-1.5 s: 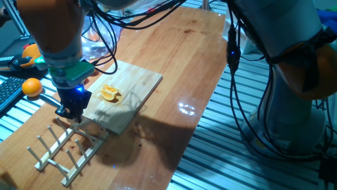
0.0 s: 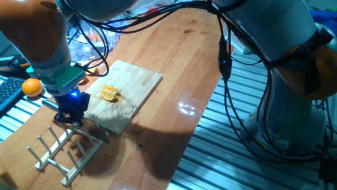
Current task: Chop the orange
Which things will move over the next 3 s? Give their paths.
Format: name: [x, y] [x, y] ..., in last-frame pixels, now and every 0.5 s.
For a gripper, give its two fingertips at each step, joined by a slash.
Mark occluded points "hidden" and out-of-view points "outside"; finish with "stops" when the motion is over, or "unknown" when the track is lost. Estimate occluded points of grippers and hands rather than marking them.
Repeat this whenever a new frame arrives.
cleaver knife: [80, 122] [82, 124] [84, 126] [86, 128] stops
gripper: [78, 123]/[80, 122] [76, 125]/[82, 119] [76, 125]/[82, 119] [75, 122]/[82, 116] [79, 110]/[83, 105] [87, 88]/[87, 88] [89, 76]/[89, 76]

